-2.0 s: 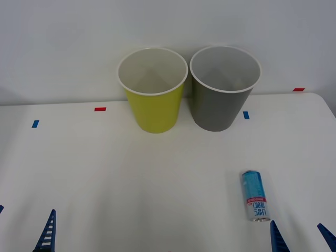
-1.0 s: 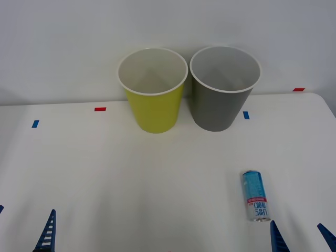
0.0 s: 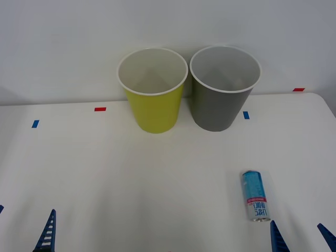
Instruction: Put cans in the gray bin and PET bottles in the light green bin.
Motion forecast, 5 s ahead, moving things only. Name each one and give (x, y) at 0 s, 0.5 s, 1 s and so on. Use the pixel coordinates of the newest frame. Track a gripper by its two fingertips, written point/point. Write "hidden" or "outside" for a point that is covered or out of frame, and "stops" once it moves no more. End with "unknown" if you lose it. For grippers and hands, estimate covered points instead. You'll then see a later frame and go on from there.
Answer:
robot's right gripper: (275, 224)/(318, 227) (274, 228)/(317, 231) (276, 221)/(318, 223) (274, 208)/(314, 211) (275, 194)/(314, 197) (268, 192)/(306, 197) (261, 188)/(298, 193) (249, 184)/(284, 189) (245, 180)/(278, 184) (237, 179)/(268, 184) (234, 181)/(265, 186)

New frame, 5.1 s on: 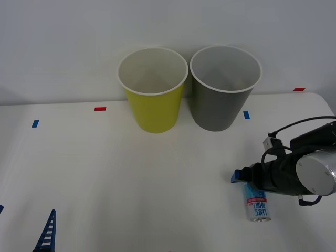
blue and white drink can: (256, 196) (256, 196) (256, 196) (257, 197) (258, 198) (257, 181) (260, 171) (269, 167) (279, 161) (278, 125) (278, 89)
robot's right gripper: (233, 180)/(264, 185) (233, 183)/(264, 187) (234, 183)/(261, 185) (247, 184)/(251, 184) (250, 182)/(251, 182) (250, 165)/(250, 165) (255, 150)/(256, 150) (262, 149)/(263, 149) (275, 144)/(276, 144) (275, 115)/(276, 115) (272, 67)/(273, 67)

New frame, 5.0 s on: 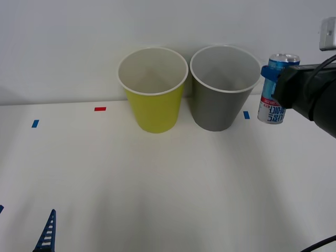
blue and white drink can: (278, 89) (270, 47) (259, 32) (241, 26) (231, 28) (229, 27) hidden hidden hidden hidden hidden
robot's right gripper: (272, 67)/(273, 67) (265, 24)/(266, 24) (253, 11)/(254, 10) (232, 7)/(233, 7) (227, 9)/(228, 8) (222, 9)/(229, 7) (211, 17)/(245, 9) (212, 18)/(246, 10) (229, 28)/(267, 24) (260, 64)/(300, 61) (265, 79)/(306, 78)

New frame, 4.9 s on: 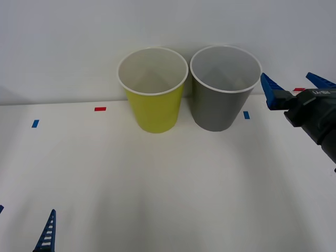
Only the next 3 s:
robot's right gripper: (265, 77)/(307, 76) (266, 104)/(305, 103) (273, 146)/(313, 145) (271, 179)/(314, 178) (266, 205)/(309, 204) (265, 210)/(307, 209) (265, 210)/(307, 209)

